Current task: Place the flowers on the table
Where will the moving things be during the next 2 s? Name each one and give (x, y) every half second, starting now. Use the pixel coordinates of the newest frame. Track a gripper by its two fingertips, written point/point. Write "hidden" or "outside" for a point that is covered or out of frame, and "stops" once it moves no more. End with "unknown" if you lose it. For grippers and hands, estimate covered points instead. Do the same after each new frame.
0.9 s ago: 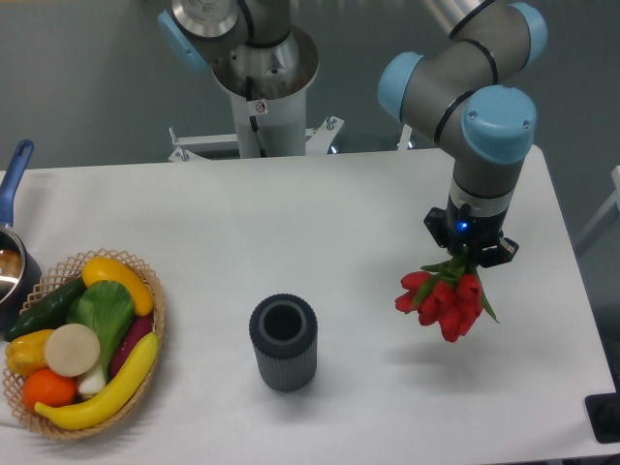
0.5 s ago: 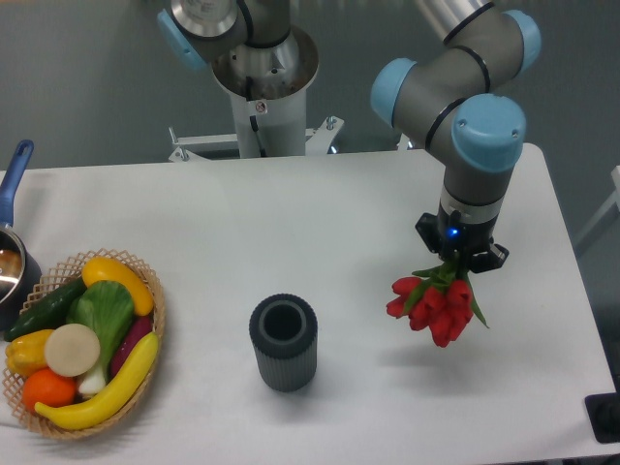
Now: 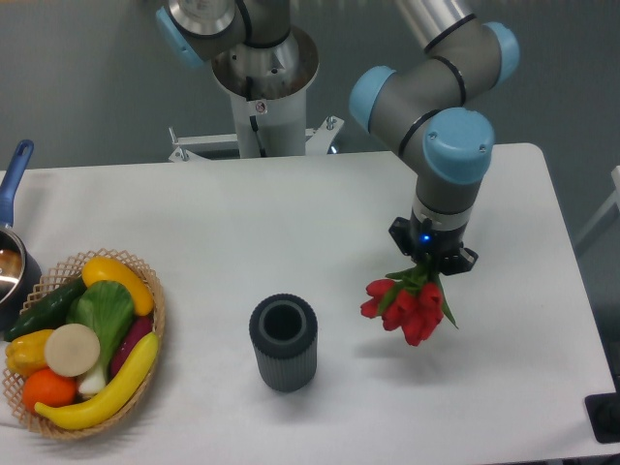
bunch of red tulips: (413, 294) (381, 291) (376, 326) stops
gripper: (426, 273)/(419, 270) (399, 272)/(391, 267) (402, 304)/(378, 292) (418, 307)/(371, 284) (443, 290)/(393, 270)

